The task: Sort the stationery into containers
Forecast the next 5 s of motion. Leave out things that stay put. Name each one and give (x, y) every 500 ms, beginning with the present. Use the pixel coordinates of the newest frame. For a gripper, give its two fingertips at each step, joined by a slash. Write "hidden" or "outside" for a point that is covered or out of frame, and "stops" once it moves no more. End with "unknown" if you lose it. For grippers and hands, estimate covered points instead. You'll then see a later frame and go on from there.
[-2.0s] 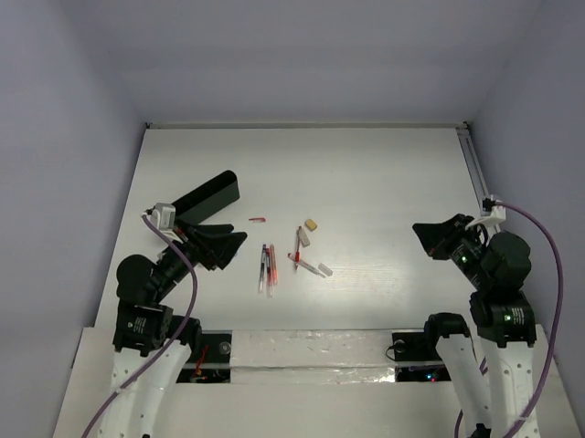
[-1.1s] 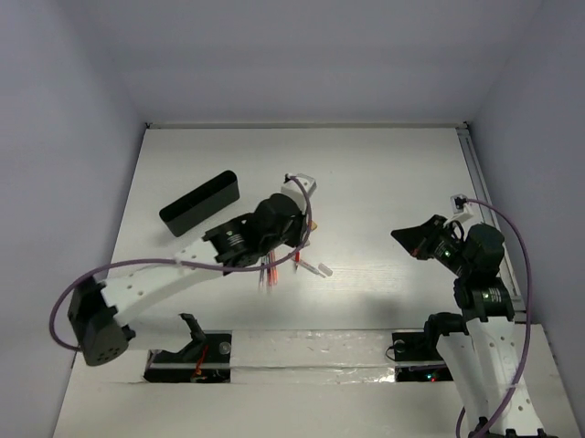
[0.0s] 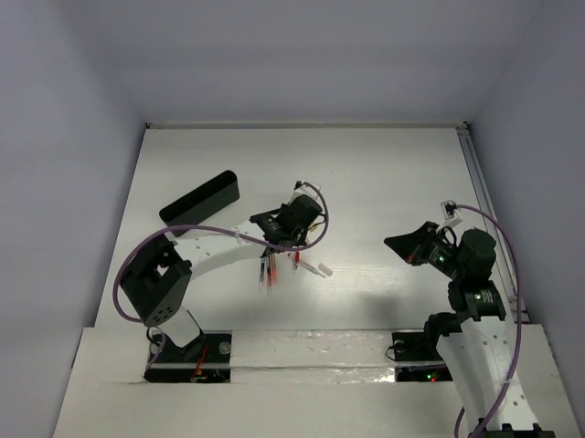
red gel pen: (298, 248) (298, 248) (298, 248) (298, 248) (299, 248) (296, 241) (292, 230) (290, 225) (289, 226) (287, 226) (285, 227)
robot's left gripper: (295, 231)/(298, 232) (257, 222)/(261, 221) (294, 229)/(298, 230) (293, 231)/(301, 235) (300, 238)/(308, 242) (298, 242)/(302, 243) (293, 236)/(297, 237) (279, 216)/(282, 216) (289, 221)/(290, 220) (283, 217)/(284, 216) (283, 220)/(284, 220)
robot's right gripper: (384, 239)/(384, 239) (342, 256)/(342, 256) (335, 236)/(335, 236) (350, 234)/(350, 234) (351, 242)/(351, 242) (350, 243)/(350, 243) (343, 244)/(343, 244) (314, 243)/(324, 237) (291, 255)/(297, 252) (292, 255)/(295, 252) (285, 253)/(290, 245)

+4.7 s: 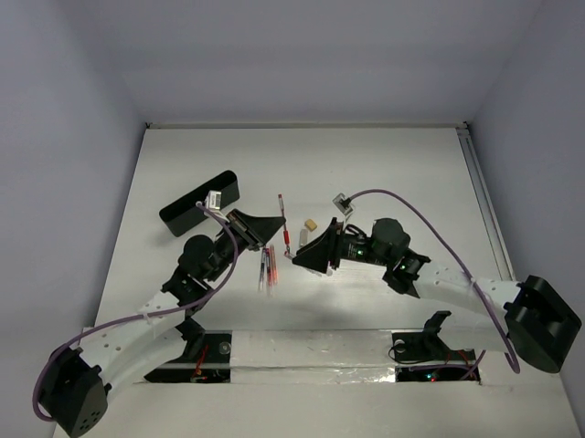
red gel pen: (284, 225) (285, 228) (288, 239) (294, 261) (301, 285) (303, 297) (301, 305) (299, 308) (298, 307) (298, 287) (298, 266)
robot's left gripper: (282, 217)/(283, 217) (284, 222)/(285, 222) (284, 226)/(285, 225) (261, 221)/(272, 222) (281, 248)/(290, 261) (297, 291)/(297, 305) (298, 299)/(296, 310) (297, 302)/(296, 306) (297, 302)/(296, 305) (298, 285)/(298, 288) (292, 262)/(293, 265)
robot's right gripper: (292, 259)/(296, 252) (283, 251)/(287, 245) (285, 249)/(285, 249) (299, 270)/(299, 269) (310, 304)/(310, 303) (320, 312)/(319, 312) (315, 320)/(314, 320) (314, 323)/(313, 323) (313, 322)/(313, 322) (308, 318)/(300, 308) (303, 297)/(304, 276)

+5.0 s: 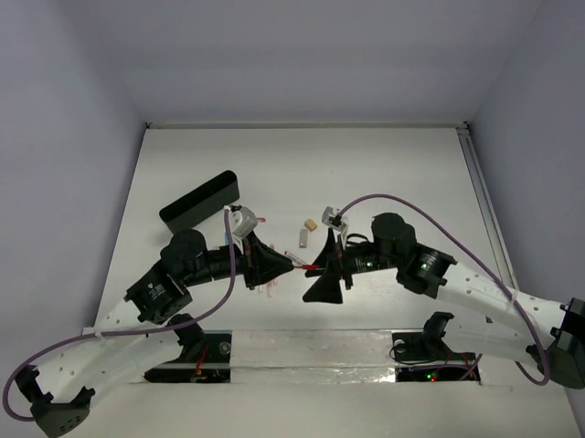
red gel pen: (298, 266) (281, 246) (263, 225) (268, 230) (273, 236) (274, 238) (273, 244) (273, 253) (260, 251) (237, 237) (227, 234)
robot's left gripper: (292, 262)/(293, 265) (262, 229)/(264, 231) (258, 226)/(259, 226) (265, 233)/(266, 233) (268, 236)/(269, 236) (279, 248)/(284, 251) (278, 259)/(284, 265) (283, 263)/(288, 268) (277, 260)/(279, 262) (244, 237)/(247, 239) (240, 235)/(243, 236)
robot's right gripper: (303, 297)/(304, 276) (300, 256)/(303, 251) (278, 236)/(283, 235) (277, 227)/(281, 226) (275, 224)/(276, 223) (269, 217)/(270, 217) (271, 237)/(273, 236) (265, 251)/(267, 251) (264, 250)/(268, 247) (278, 251)/(278, 251) (254, 239)/(254, 239)

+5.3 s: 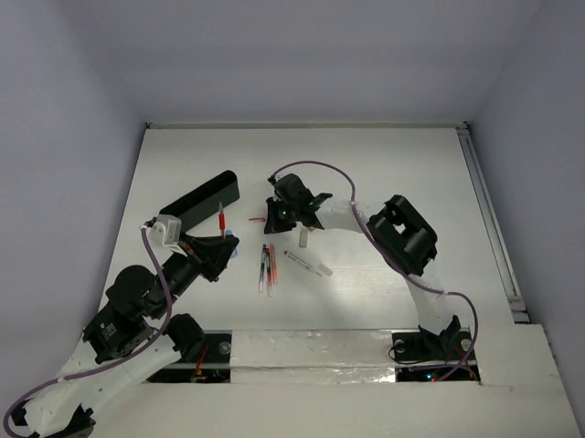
red gel pen: (223, 235) (223, 237) (223, 238) (223, 238) (223, 239) (224, 239) (224, 239) (224, 239) (225, 239) (226, 239) (238, 242)
red pen cap: (257, 220) (255, 215) (253, 209) (253, 208) hidden hidden hidden hidden hidden (265, 206) (281, 215)
robot's left gripper: (236, 236)/(238, 237) (235, 236)/(238, 238) (235, 238)/(238, 239) (236, 238)/(239, 240) (236, 239)/(239, 240) (237, 239)/(240, 241) (237, 239)/(240, 241) (237, 239)/(240, 241) (237, 239)/(240, 241) (238, 239)/(241, 241) (251, 244)/(253, 246)
robot's right gripper: (265, 232)/(265, 232) (258, 216)/(258, 216) (249, 207)/(267, 207) (247, 200)/(261, 199) (245, 207)/(261, 202) (260, 207)/(274, 200) (265, 212)/(280, 203) (260, 208)/(267, 204) (263, 206)/(269, 203) (266, 203)/(266, 203) (282, 210)/(282, 210)

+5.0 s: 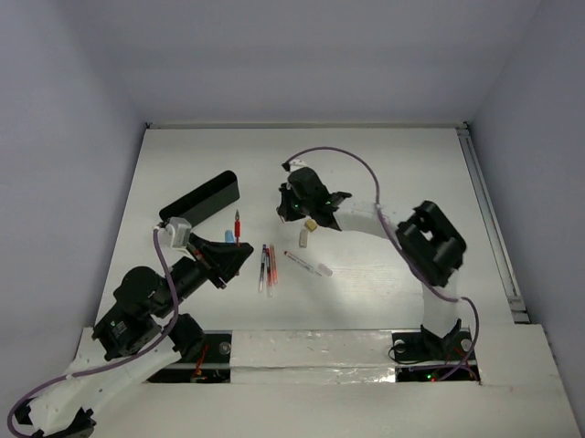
red gel pen: (238, 242) (262, 255) (270, 250) (270, 249) (271, 249) (271, 248) (270, 247) (268, 247) stops
red pen cap: (281, 215) (287, 181) (275, 198) (274, 200) (273, 202) (271, 204) (271, 207) (269, 211) (267, 215) stops
robot's left gripper: (251, 244)/(253, 246) (274, 257)/(276, 258) (281, 253)/(283, 254) (283, 251)/(285, 252) (283, 251)/(285, 253) (282, 250)/(284, 251) (281, 249)/(283, 250) (280, 249)/(282, 250) stops
robot's right gripper: (282, 210)/(282, 210) (291, 175)/(291, 175) (278, 192)/(278, 192) (278, 195)/(278, 195) (277, 195)/(277, 195) (275, 199)/(275, 199) (274, 201)/(274, 201) (273, 203)/(273, 203) (270, 210)/(270, 210) stops

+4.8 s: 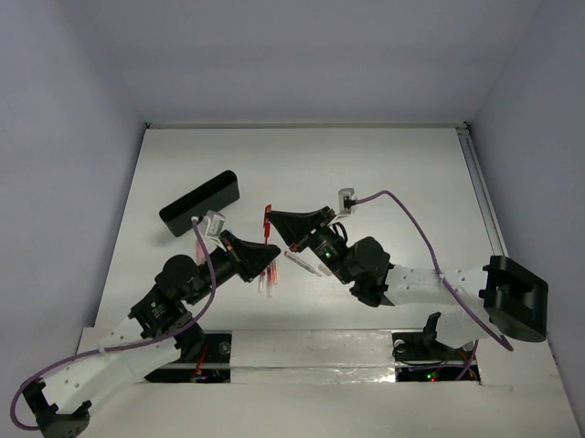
red gel pen: (266, 245) (265, 245) (263, 241) (260, 236) (262, 240) (265, 244) (264, 243) (259, 233) (230, 213) (186, 198) (179, 191)
red pen cap: (267, 216) (267, 216) (265, 211) (261, 206) (263, 212) (268, 217) (265, 217) (258, 207) (227, 188) (181, 174) (174, 168)
robot's left gripper: (277, 245)/(279, 247) (277, 245)/(279, 246) (274, 244)/(276, 245) (271, 235)/(273, 237) (275, 244)/(277, 245) (277, 249)/(279, 250) (277, 248)/(279, 250) (262, 240)/(276, 249) (183, 231)/(192, 233) (159, 225)/(162, 225) (168, 223)/(173, 223)
robot's right gripper: (269, 212)/(269, 212) (268, 213)/(268, 213) (268, 212)/(268, 212) (263, 231)/(272, 224) (258, 235)/(272, 221) (248, 232)/(256, 224) (255, 226)/(258, 223) (252, 218)/(253, 217) (227, 183)/(228, 182) (177, 183)/(178, 182) (166, 176)/(168, 175)

